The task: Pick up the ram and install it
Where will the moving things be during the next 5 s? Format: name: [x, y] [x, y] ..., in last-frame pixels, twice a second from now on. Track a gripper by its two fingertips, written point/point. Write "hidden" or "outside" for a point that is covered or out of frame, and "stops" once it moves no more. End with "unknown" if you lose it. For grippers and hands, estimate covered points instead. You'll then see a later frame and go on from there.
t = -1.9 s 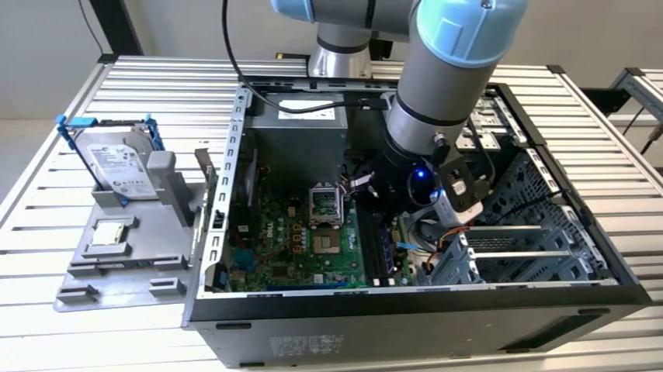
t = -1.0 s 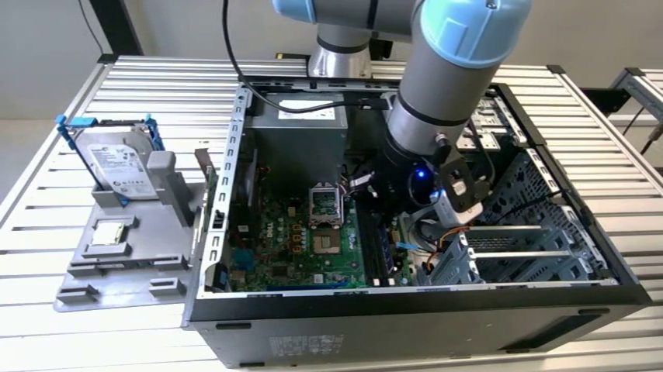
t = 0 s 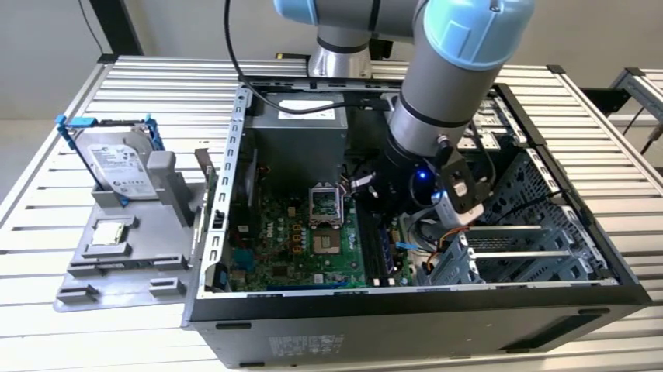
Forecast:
gripper: [380, 223]/[380, 223] [380, 224]/[380, 224] [380, 225]/[380, 225] [380, 226]/[380, 226] [410, 221]/[354, 221] [412, 216]/[356, 215] [416, 207]/[357, 206] [418, 203]/[358, 201] [386, 207]/[386, 207] stops

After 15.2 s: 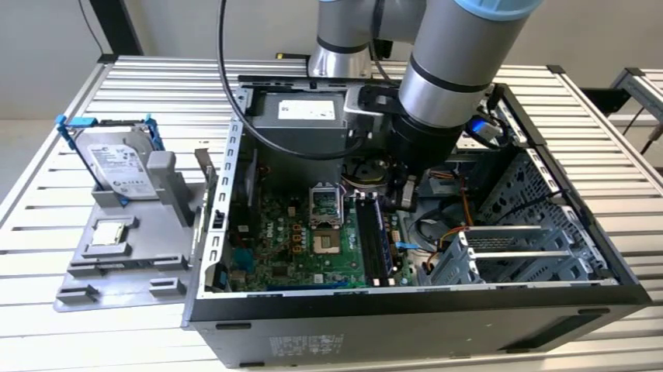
gripper: [386, 208]/[386, 208] [386, 209]/[386, 209] [387, 210]/[387, 210] [387, 211]/[387, 211] [387, 212]/[387, 212] [387, 217]/[387, 217] [386, 224]/[386, 224] [385, 226]/[385, 226] [385, 230]/[385, 230] [384, 232]/[384, 232] [386, 226]/[386, 226]

